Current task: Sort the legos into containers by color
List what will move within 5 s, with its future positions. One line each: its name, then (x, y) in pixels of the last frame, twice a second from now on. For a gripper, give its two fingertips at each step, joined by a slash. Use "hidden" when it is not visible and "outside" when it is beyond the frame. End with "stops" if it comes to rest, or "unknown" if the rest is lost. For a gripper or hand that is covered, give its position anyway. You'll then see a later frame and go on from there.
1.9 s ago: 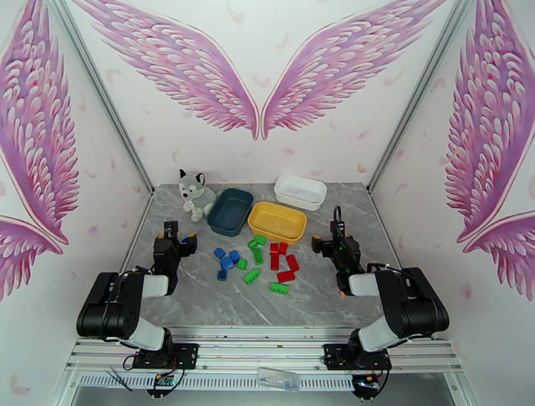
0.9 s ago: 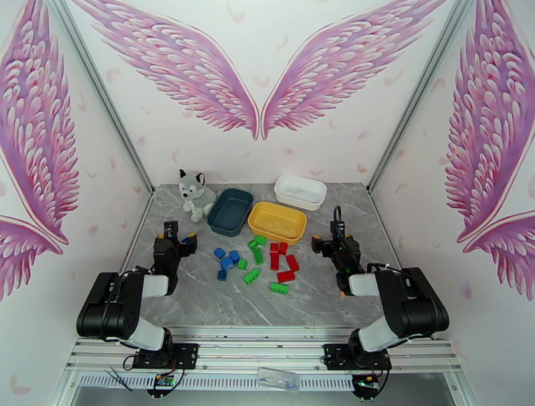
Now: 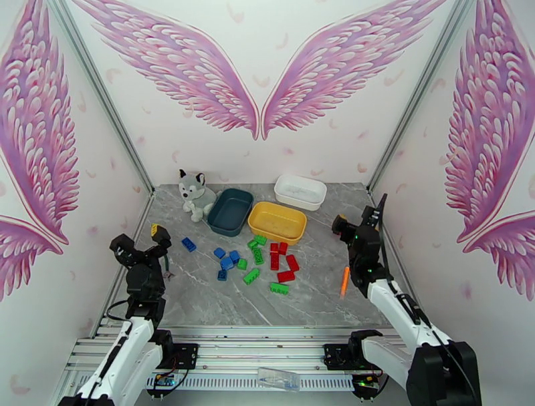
small red lego brick: (338, 231) (338, 231) (338, 231) (338, 231) (338, 231) (337, 231) (336, 231) hidden hidden (290, 222) (292, 222)
left gripper: (125, 242)/(155, 227) (196, 213)/(221, 208) (204, 215)/(228, 213) (213, 218)/(235, 218) (221, 218)/(243, 220) (226, 219)/(247, 221) (229, 220)/(249, 222) (237, 231)/(258, 236) (239, 238)/(262, 245) (249, 243)/(271, 253) (248, 244)/(269, 252)
right gripper: (340, 216)/(370, 220) (323, 219)/(344, 222) (324, 221)/(344, 225) (325, 222)/(344, 227) (326, 224)/(344, 229) (329, 227)/(343, 230) (330, 227)/(342, 231) (308, 220)/(318, 223) (295, 224)/(306, 226) (286, 221)/(298, 223) (291, 243)/(306, 246)

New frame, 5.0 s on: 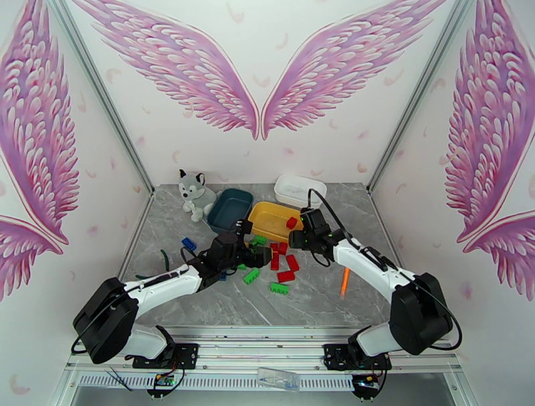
long red lego brick: (293, 262) (293, 262) (293, 262) (293, 262) (293, 263) (295, 254) (286, 221) (276, 226) hidden hidden hidden
right gripper: (291, 243)/(306, 246) (288, 256)/(302, 256) (285, 259)/(300, 258) (282, 262)/(299, 259) (286, 262)/(298, 260) (289, 253)/(301, 251) (278, 218)/(291, 217) (274, 217)/(290, 217) (271, 234)/(287, 234) (269, 251)/(284, 250) (267, 257)/(282, 256)

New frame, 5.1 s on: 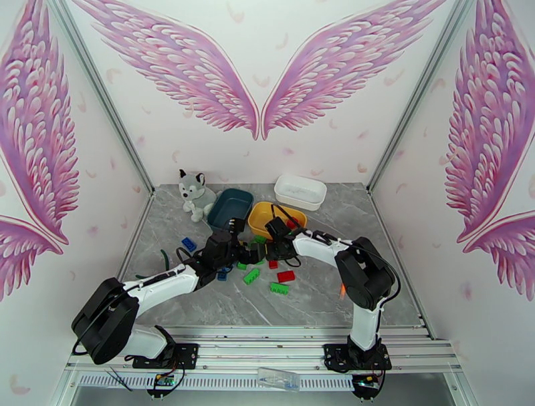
long red lego brick: (273, 261) (270, 261) (270, 261) (270, 261) (273, 261) (275, 235) (276, 218) (278, 220) stops
left gripper: (243, 242)/(264, 249) (243, 242)/(264, 249) (243, 242)/(264, 249) (243, 242)/(264, 249) (242, 242)/(263, 248) (244, 240)/(267, 246) (241, 241)/(264, 245) (233, 241)/(256, 243) stops
right gripper: (267, 257)/(282, 256) (265, 258)/(280, 256) (262, 261)/(278, 258) (262, 261)/(278, 258) (267, 261)/(278, 258) (267, 234)/(279, 232) (269, 218)/(282, 217) (277, 234)/(293, 234) (283, 262)/(300, 262) (280, 279)/(297, 279) (268, 277)/(287, 277)

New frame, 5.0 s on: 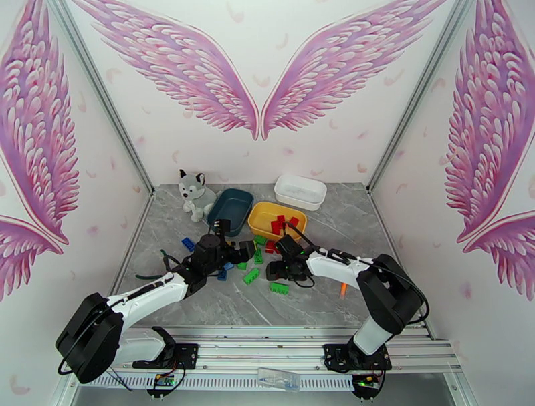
right gripper: (268, 277)/(287, 277) (270, 277)/(286, 276) (273, 275)/(284, 274) (271, 246)/(282, 246) (267, 222)/(281, 221) (265, 221)/(281, 221) (271, 242)/(287, 241) (272, 252)/(287, 251) (270, 252)/(285, 250) stops

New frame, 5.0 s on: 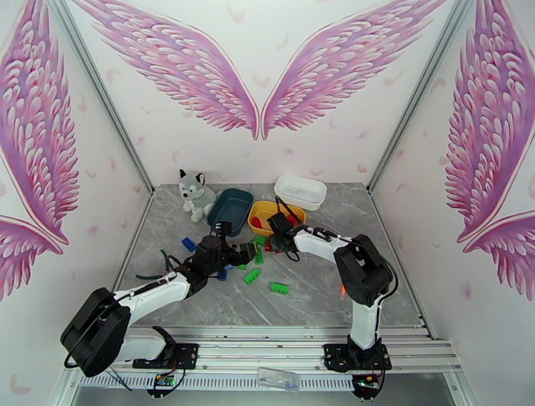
small red lego brick: (278, 248) (278, 249) (278, 251) hidden hidden hidden hidden hidden (264, 223) hidden hidden
right gripper: (273, 249)/(284, 247) (273, 251)/(287, 250) (271, 254)/(285, 252) (269, 255)/(283, 252) (273, 255)/(284, 253) (268, 227)/(280, 226) (269, 231)/(281, 229) (269, 234)/(282, 232) (268, 240)/(281, 237) (261, 249)/(274, 245) (257, 247)/(270, 244)

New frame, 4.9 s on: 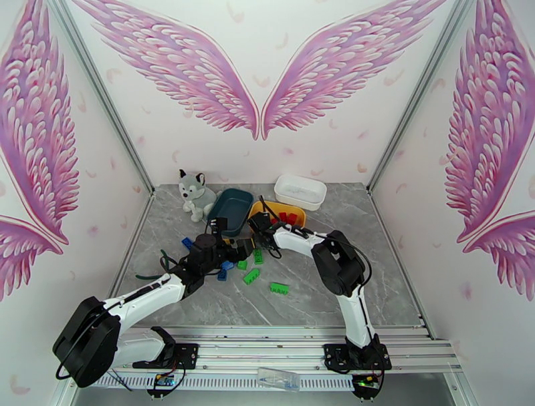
left gripper: (227, 241)/(251, 242) (227, 241)/(251, 242) (227, 241)/(251, 242) (227, 241)/(250, 242) (226, 241)/(250, 242) (226, 241)/(249, 242) (219, 245)/(242, 245) (209, 251)/(232, 252) (227, 260)/(242, 264) (227, 262)/(240, 265) (227, 264)/(237, 266)
right gripper: (257, 247)/(270, 244) (257, 248)/(270, 245) (260, 247)/(270, 244) (262, 237)/(273, 234) (264, 226)/(276, 223) (267, 216)/(279, 213) (270, 238)/(286, 236) (254, 262)/(273, 260) (262, 260)/(285, 256) stops

